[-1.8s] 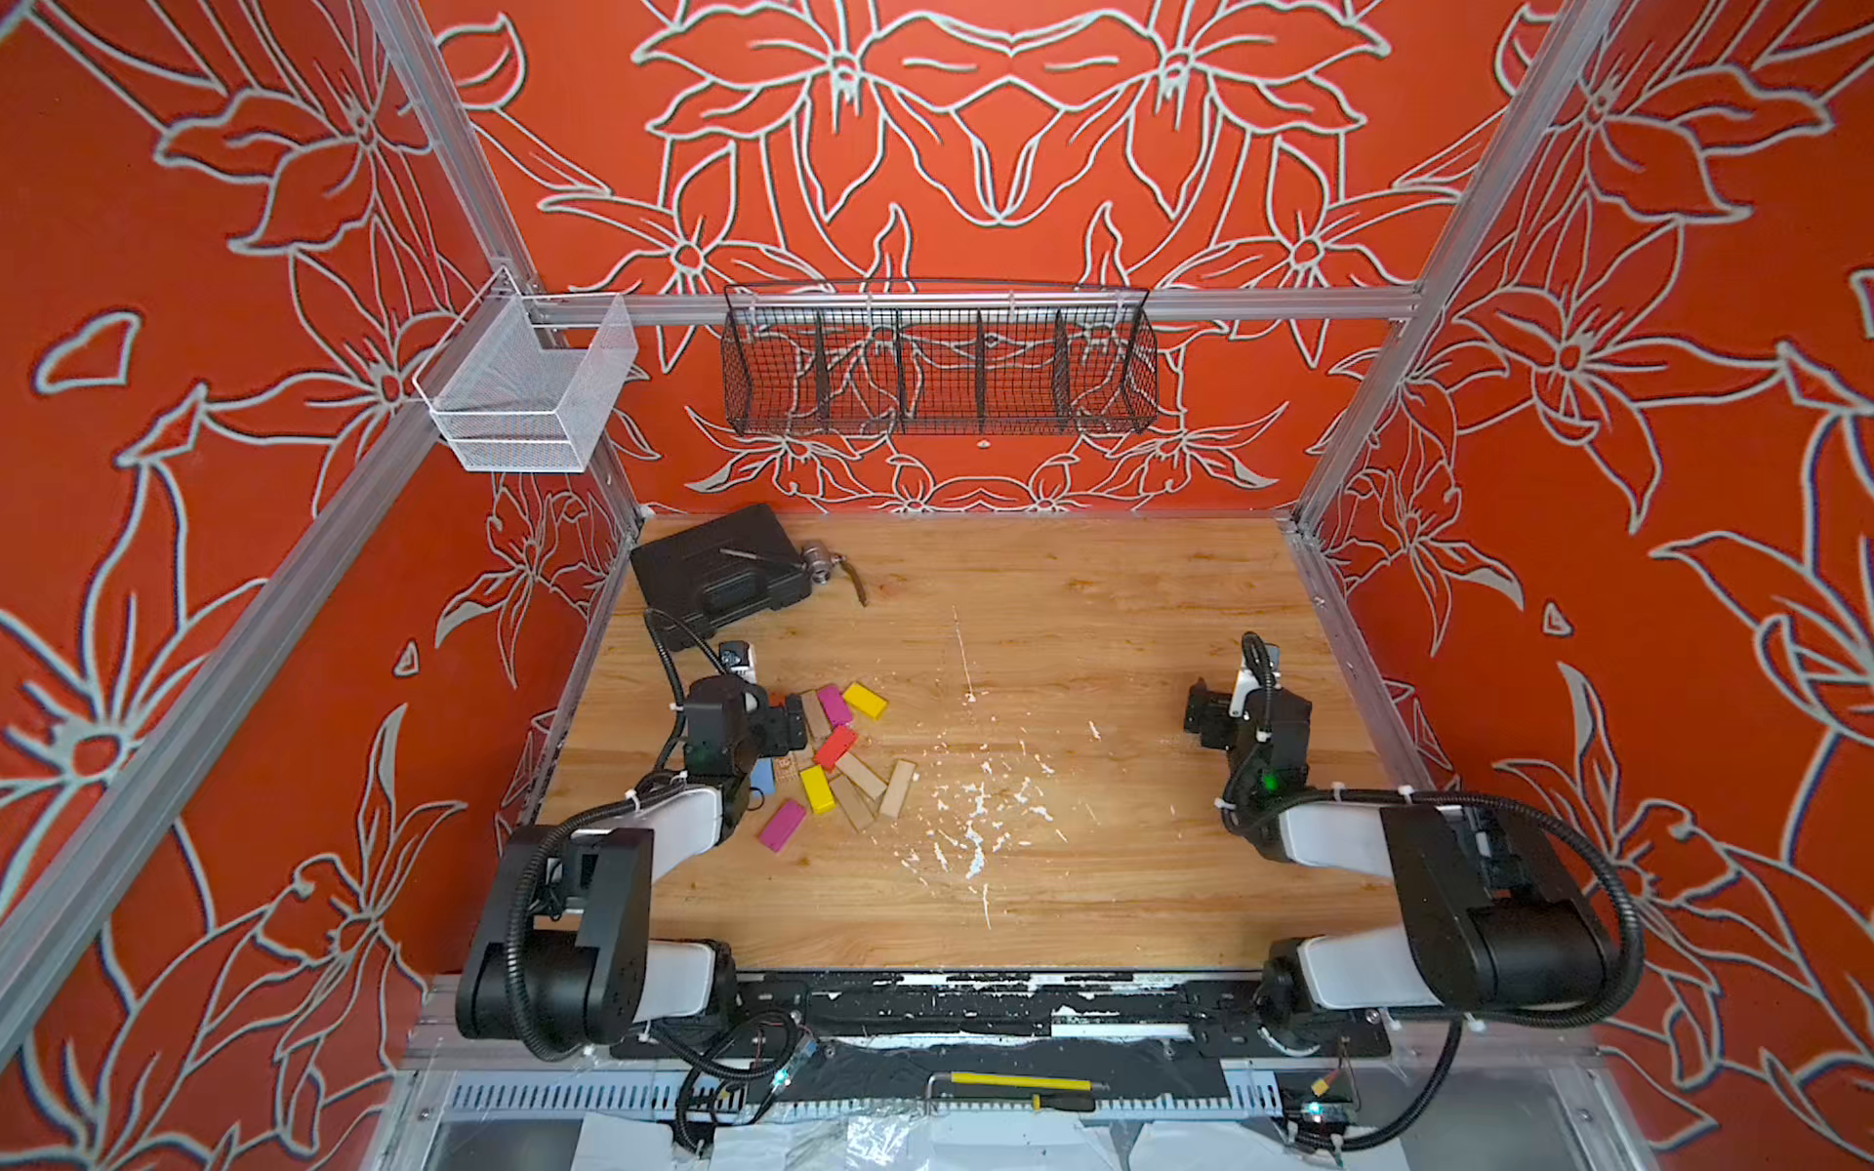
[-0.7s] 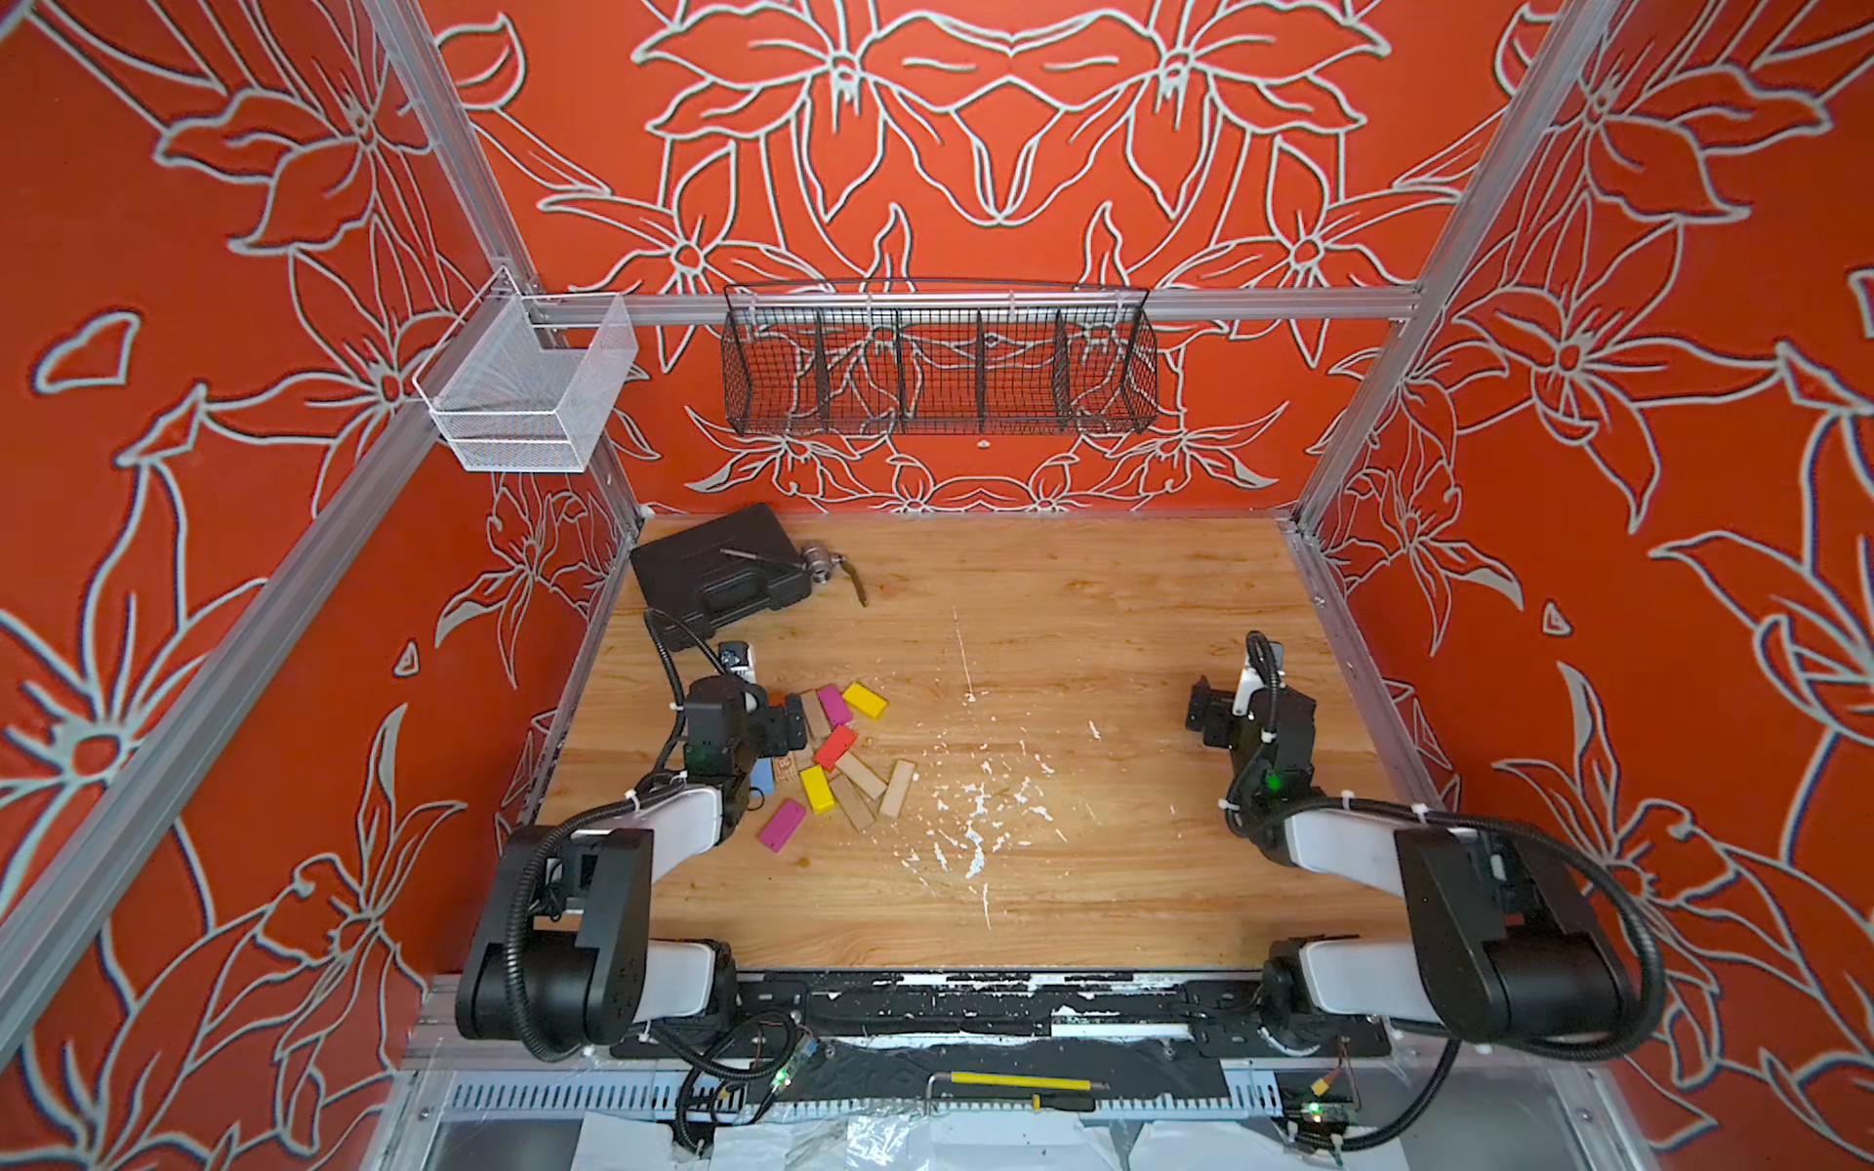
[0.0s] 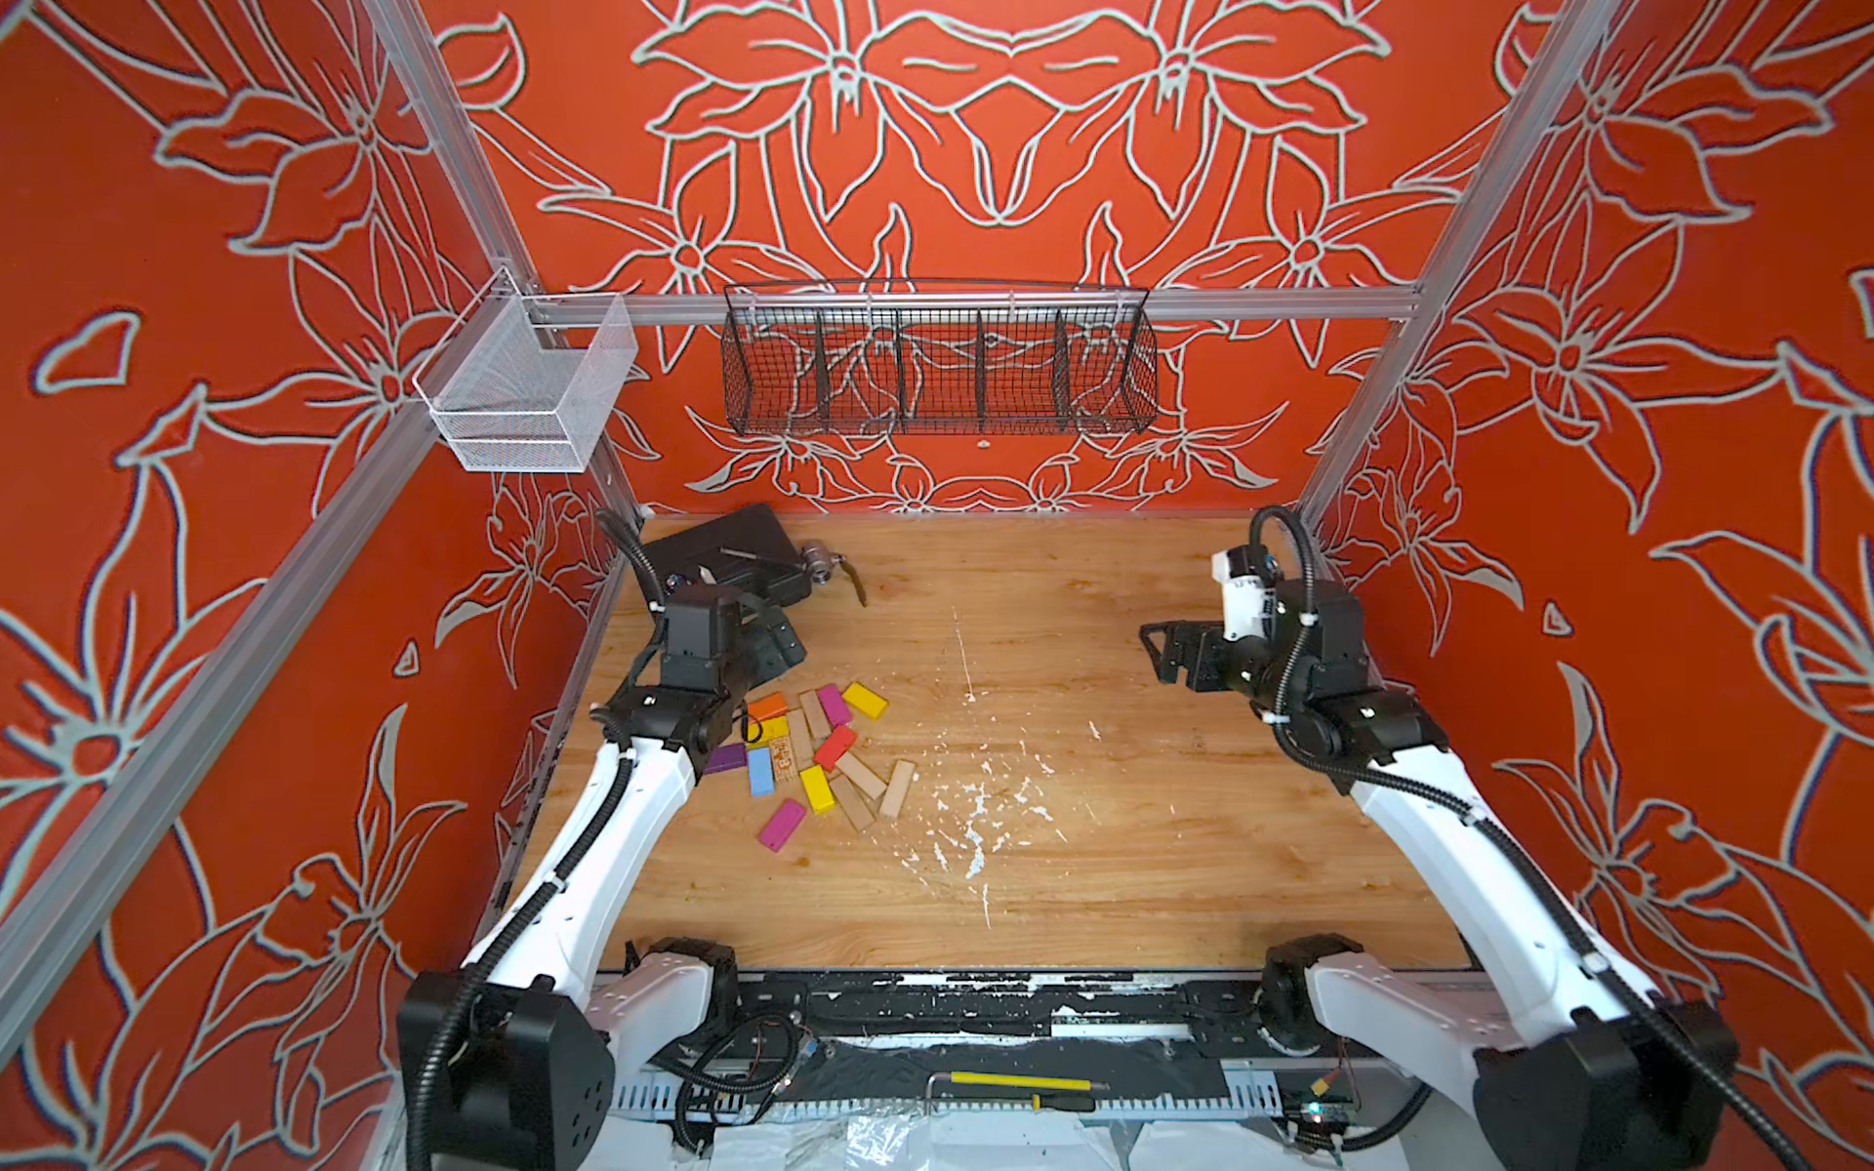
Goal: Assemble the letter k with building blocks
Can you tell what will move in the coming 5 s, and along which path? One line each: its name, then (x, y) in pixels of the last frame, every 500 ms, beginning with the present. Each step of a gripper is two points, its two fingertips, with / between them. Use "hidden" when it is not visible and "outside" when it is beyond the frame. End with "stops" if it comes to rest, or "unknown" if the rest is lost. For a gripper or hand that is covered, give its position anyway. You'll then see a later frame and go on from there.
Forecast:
plain wooden block: (896, 787) (896, 787) (896, 787) (896, 787) (896, 787) (908, 776) (914, 673) (907, 654) (902, 638) stops
left gripper: (785, 667)/(750, 650) (873, 735)/(831, 735) (896, 764)/(859, 759) (911, 781)/(879, 773) (911, 779)/(887, 773) (922, 761)/(899, 758) (925, 662)/(902, 662) (919, 644)/(895, 644) (915, 629)/(889, 629) (918, 627)/(882, 627) (910, 618)/(873, 618)
right gripper: (1154, 673)/(1139, 632) (1081, 726)/(1054, 703) (1070, 737)/(1047, 715) (1064, 744)/(1043, 725) (1066, 747)/(1045, 729) (1066, 741)/(1048, 720) (1069, 729)/(1051, 703) stops

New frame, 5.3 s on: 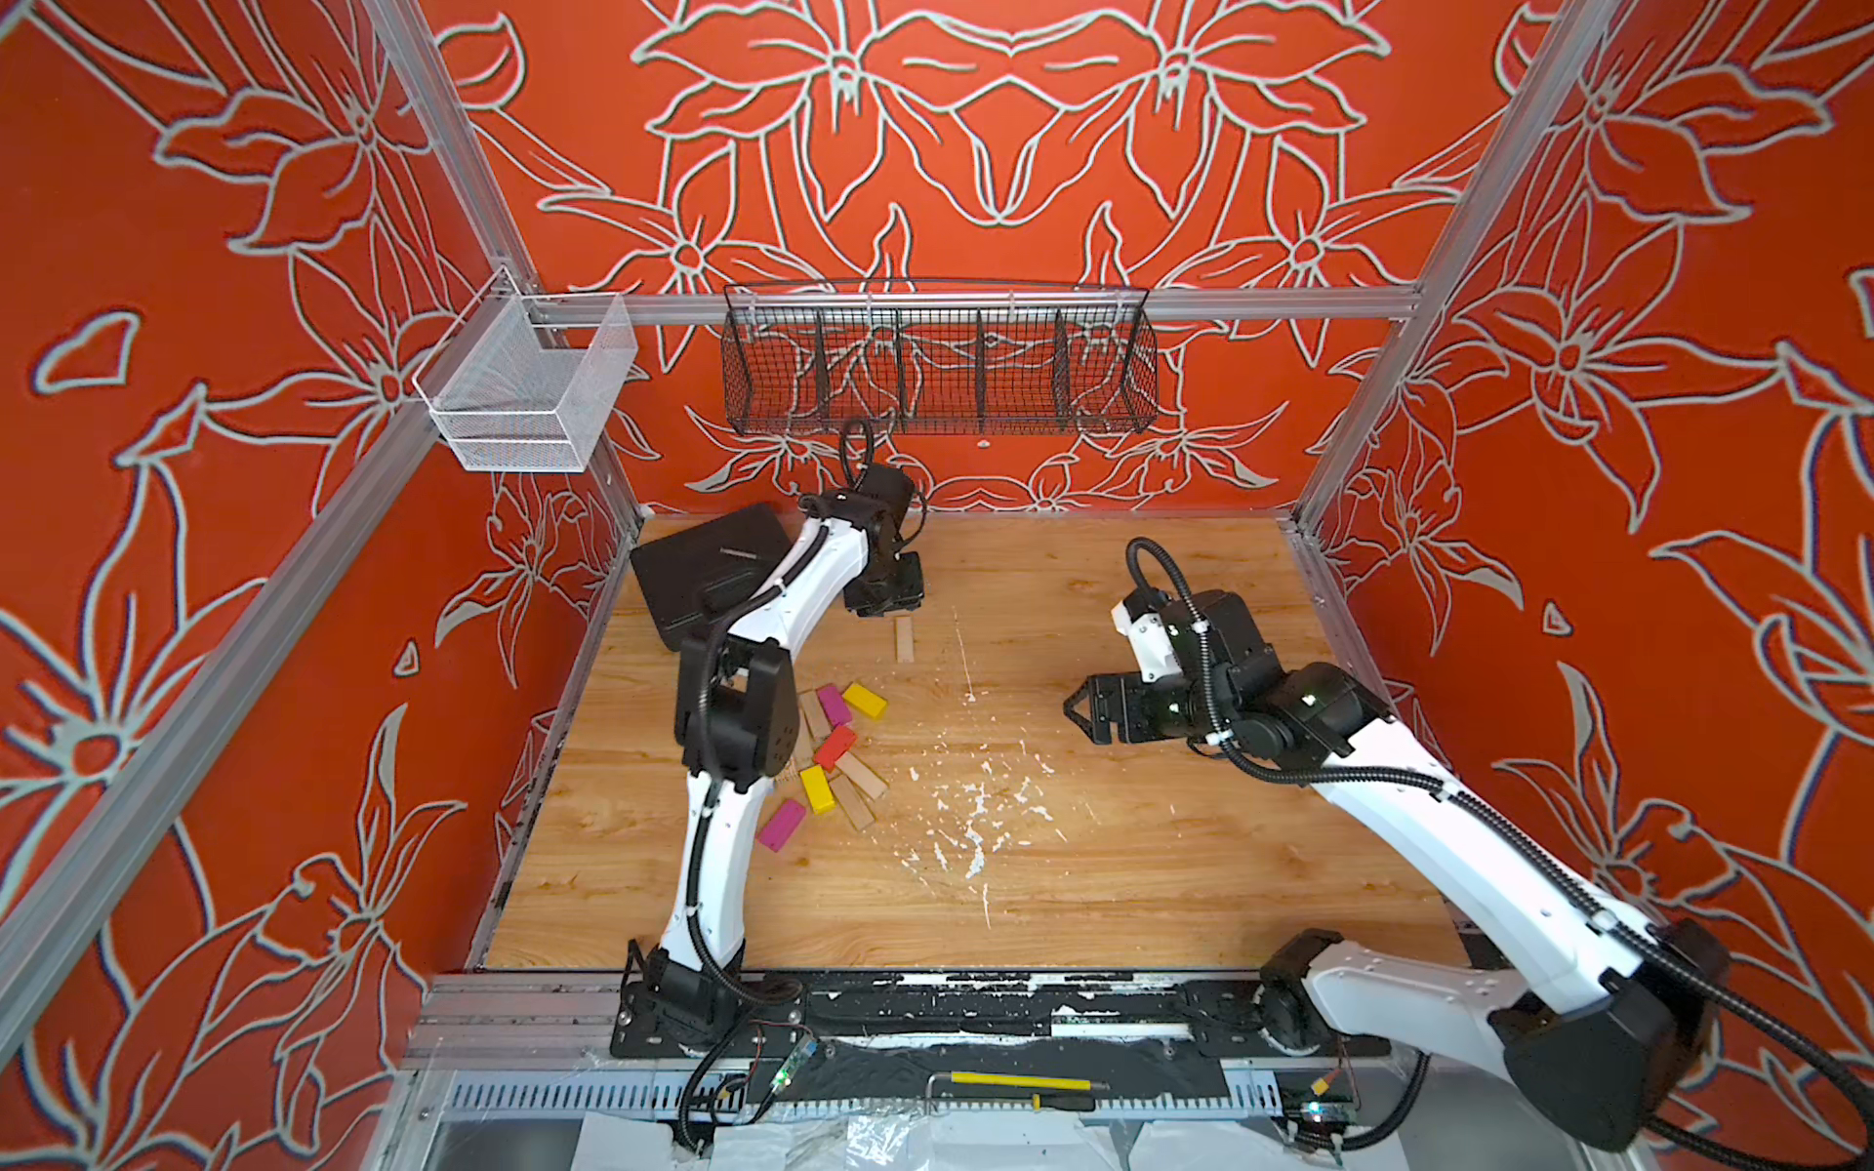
left gripper: (905, 612)/(867, 612) (840, 693)/(803, 697) (840, 823)/(808, 843) (857, 812)/(827, 836) (867, 804)/(840, 828) (867, 802)/(846, 820) (867, 779)/(843, 793) (897, 729)/(873, 733) (914, 700)/(890, 700) stops
right gripper: (1081, 735)/(1063, 706) (1054, 743)/(1033, 719) (993, 767)/(972, 744) (974, 772)/(956, 749) (963, 776)/(946, 752) (963, 776)/(946, 752) (972, 764)/(955, 741) (988, 753)/(974, 723) (1007, 755)/(993, 723) stops

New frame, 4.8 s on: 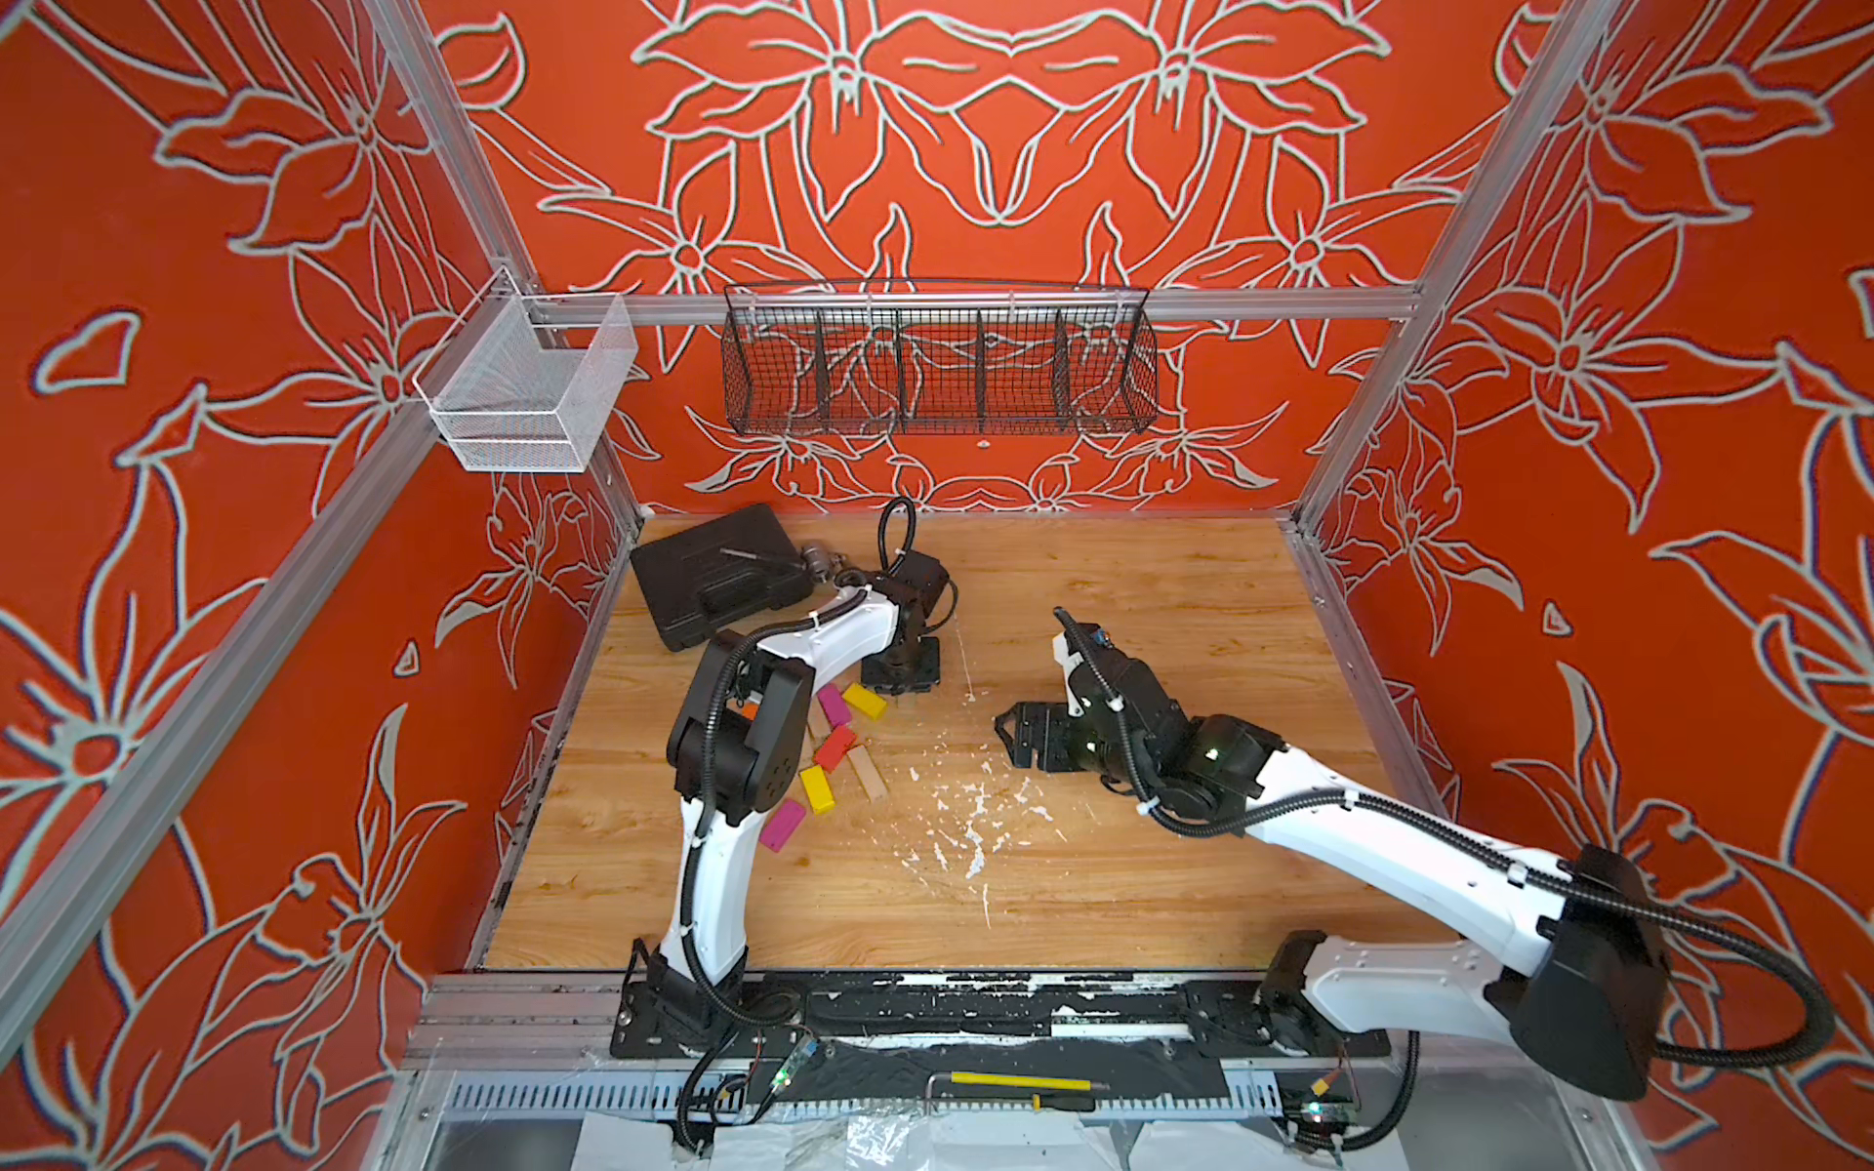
left gripper: (914, 688)/(890, 688) (914, 683)/(890, 683) (914, 680)/(890, 680) (914, 679)/(890, 679) (914, 676)/(890, 676) (914, 676)/(890, 676) (917, 676)/(887, 676) (911, 685)/(876, 688) (867, 744)/(836, 761) (852, 799)/(820, 826) (881, 779)/(855, 802)
right gripper: (1007, 755)/(993, 723) (1012, 755)/(997, 723) (1013, 755)/(998, 723) (1013, 755)/(998, 723) (1013, 756)/(998, 724) (1011, 760)/(996, 727) (1010, 761)/(995, 729) (1010, 763)/(994, 731) (1008, 770)/(989, 740) (998, 782)/(978, 755) (995, 782)/(975, 758)

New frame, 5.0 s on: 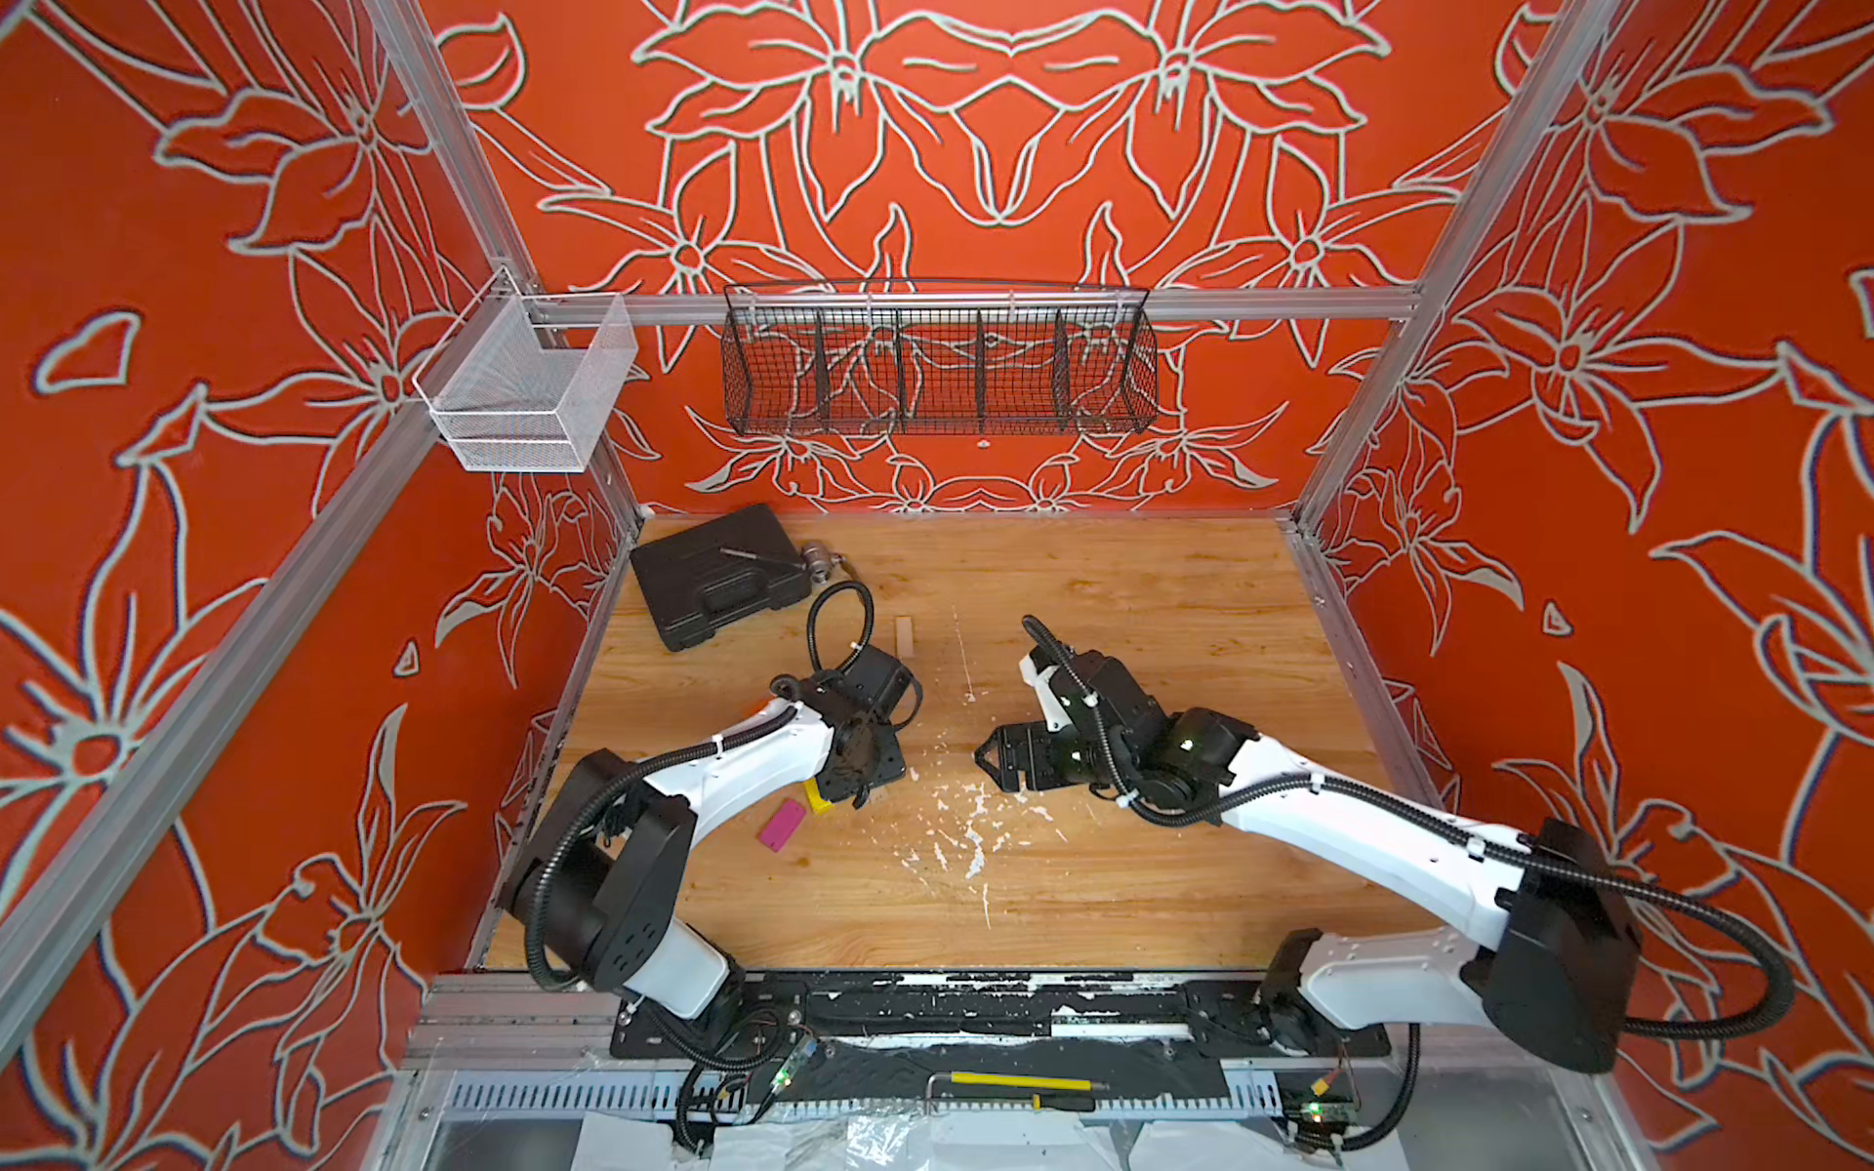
left gripper: (881, 779)/(855, 802) (881, 776)/(861, 793) (885, 772)/(864, 788) (902, 756)/(878, 763) (914, 746)/(890, 749) (914, 743)/(890, 746) (914, 741)/(890, 744) stops

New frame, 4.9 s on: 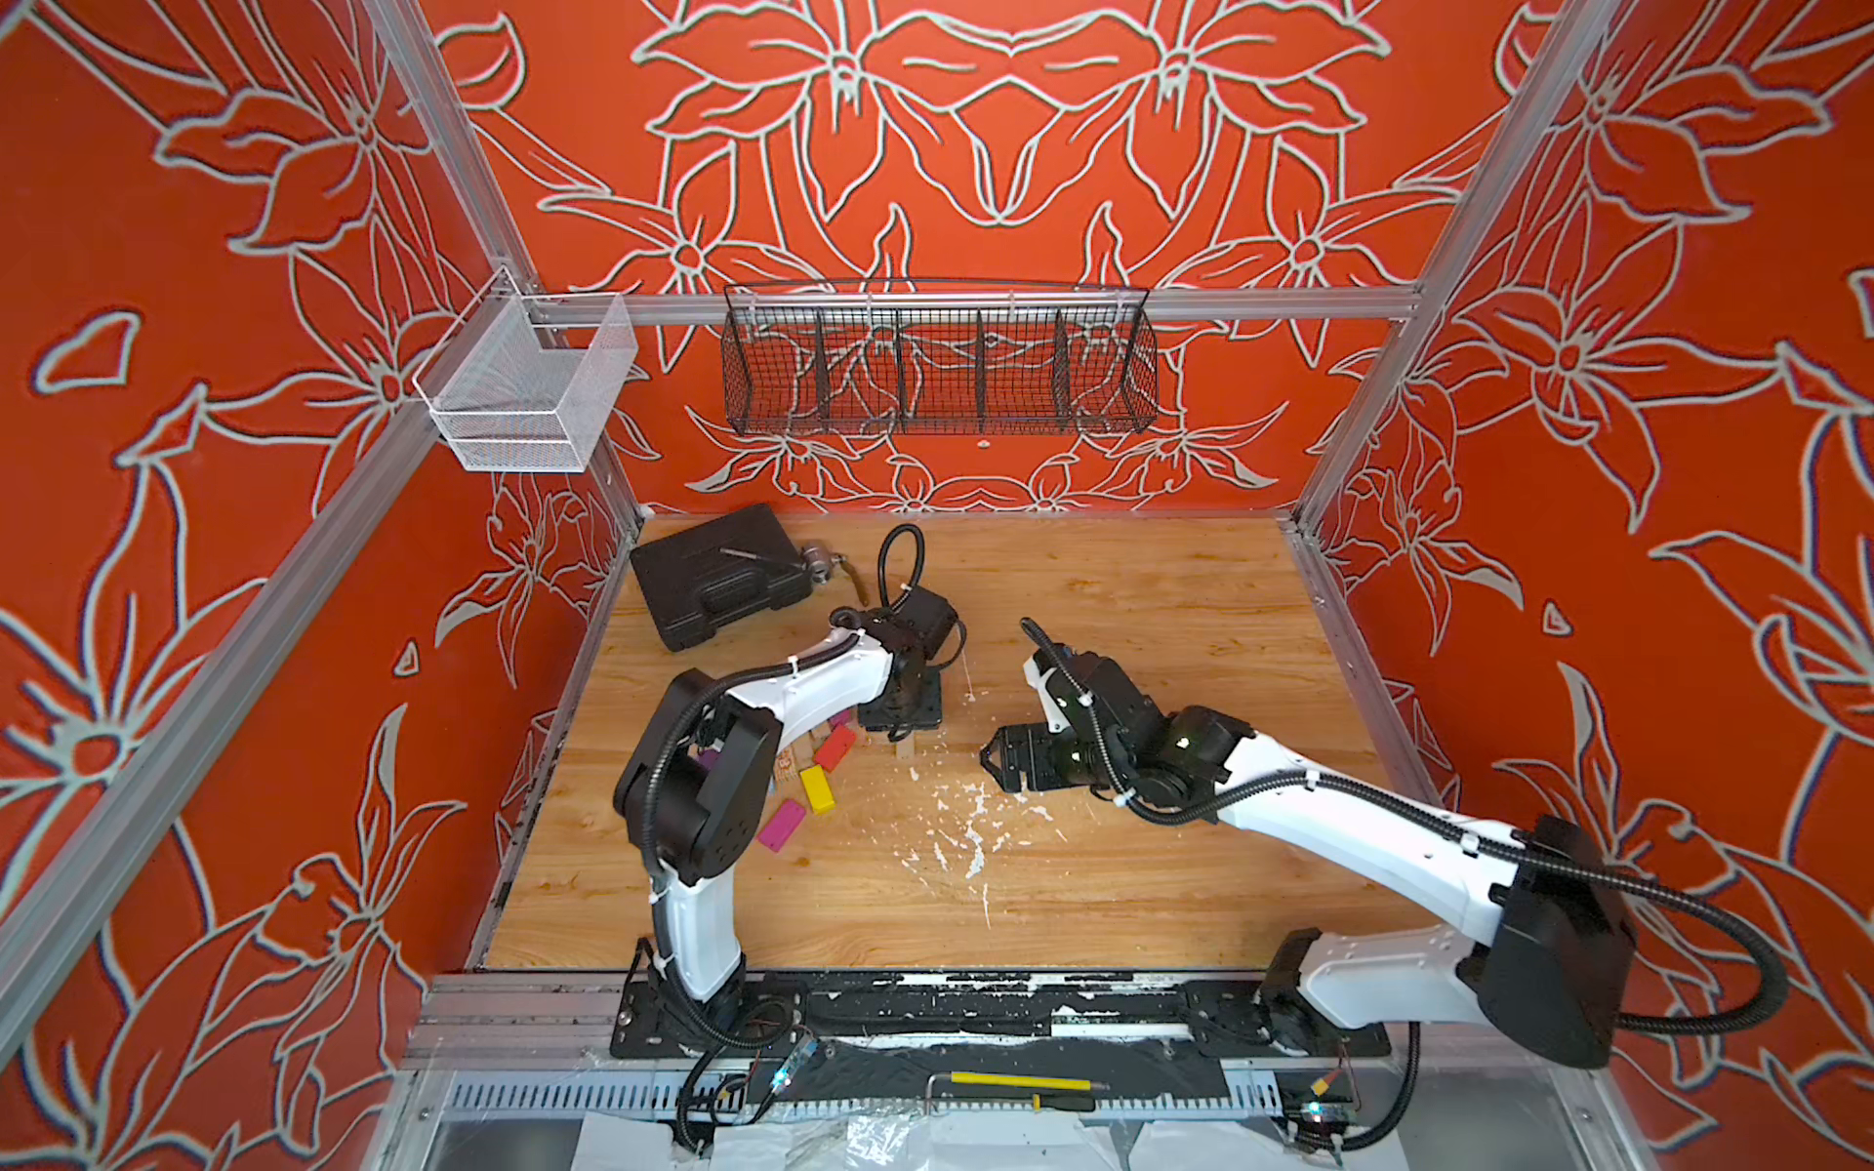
left gripper: (919, 729)/(884, 732) (919, 722)/(884, 725) (919, 718)/(885, 720) (914, 720)/(889, 720) (914, 719)/(889, 719) (916, 718)/(888, 718) (915, 714)/(885, 715) (898, 696)/(866, 707) (863, 684)/(831, 704) (872, 691)/(844, 711) (874, 692)/(851, 713)

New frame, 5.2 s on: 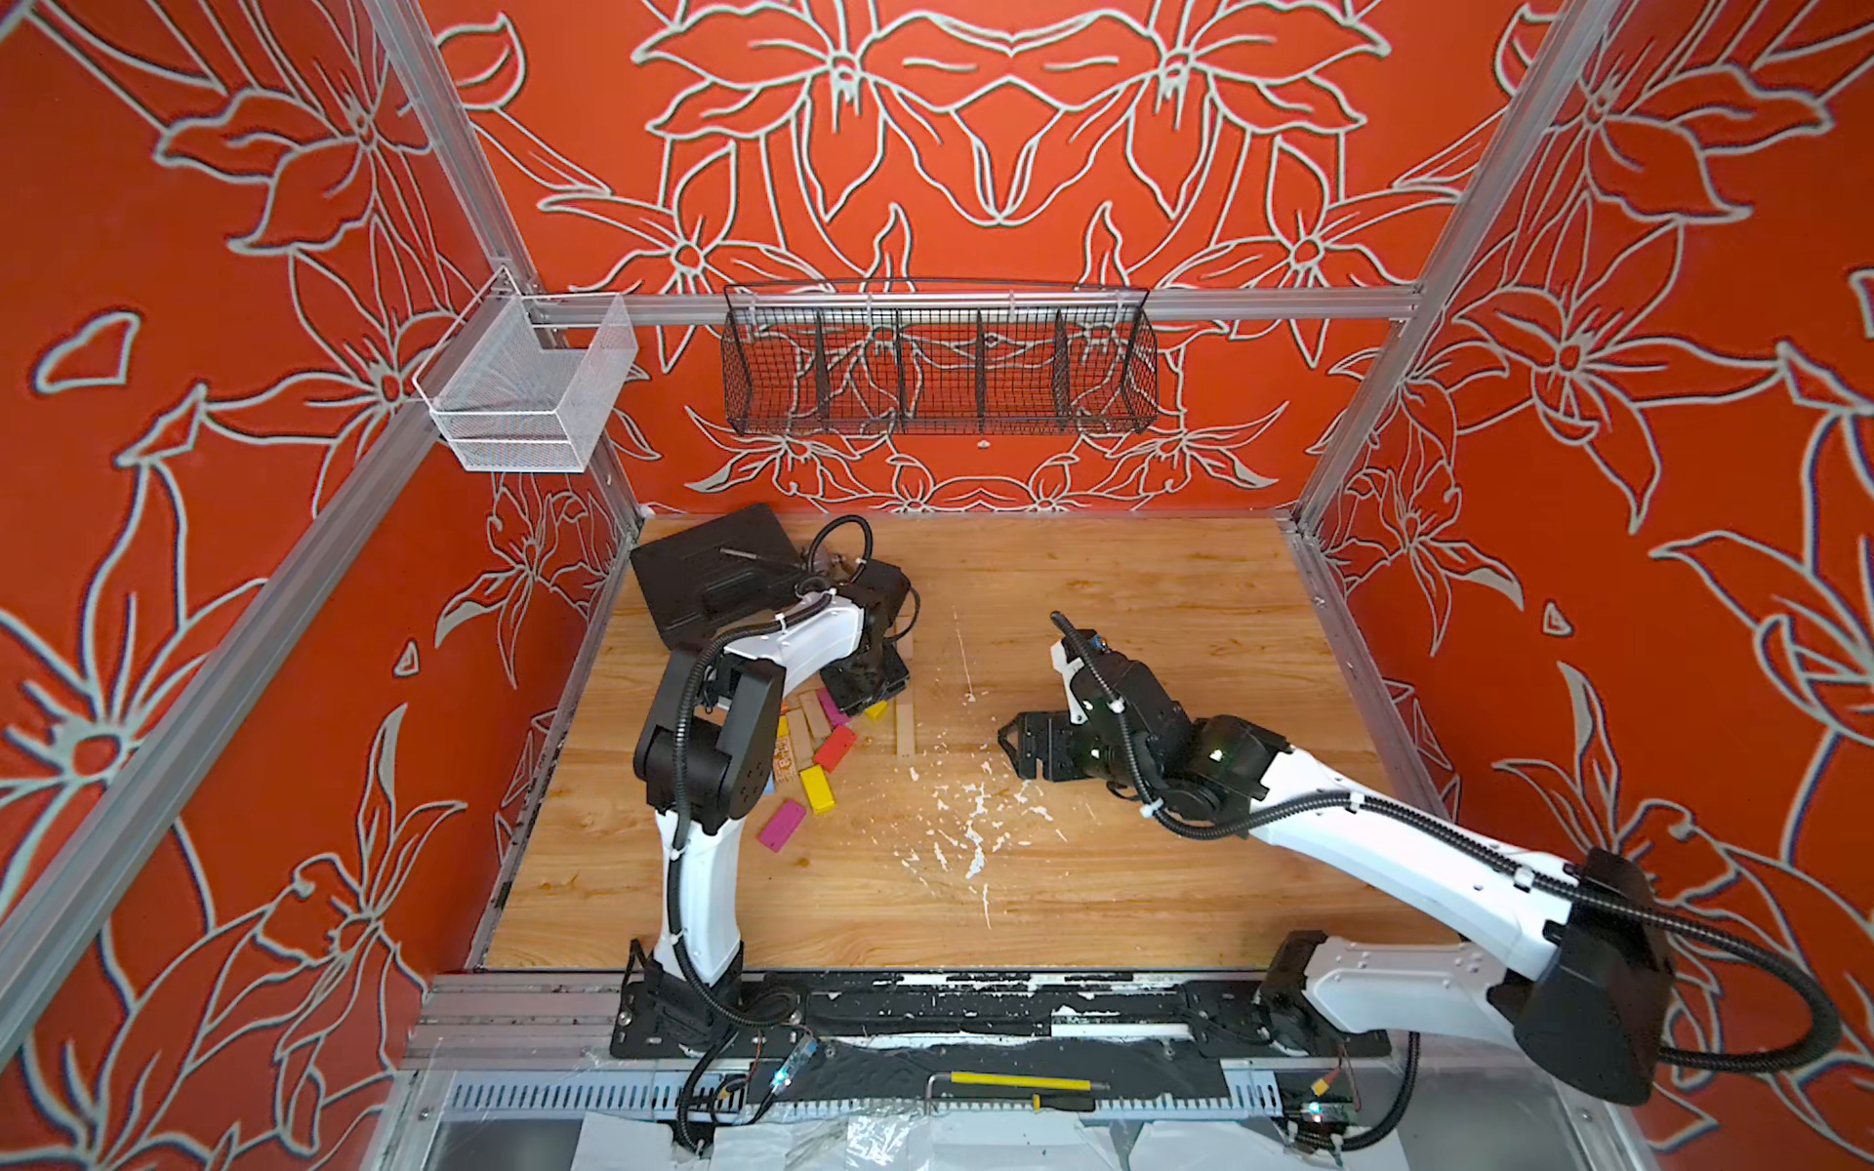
left gripper: (873, 691)/(852, 711) (873, 691)/(855, 708) (875, 680)/(859, 697) (907, 633)/(910, 651) (936, 633)/(947, 650) (931, 649)/(943, 666) stops

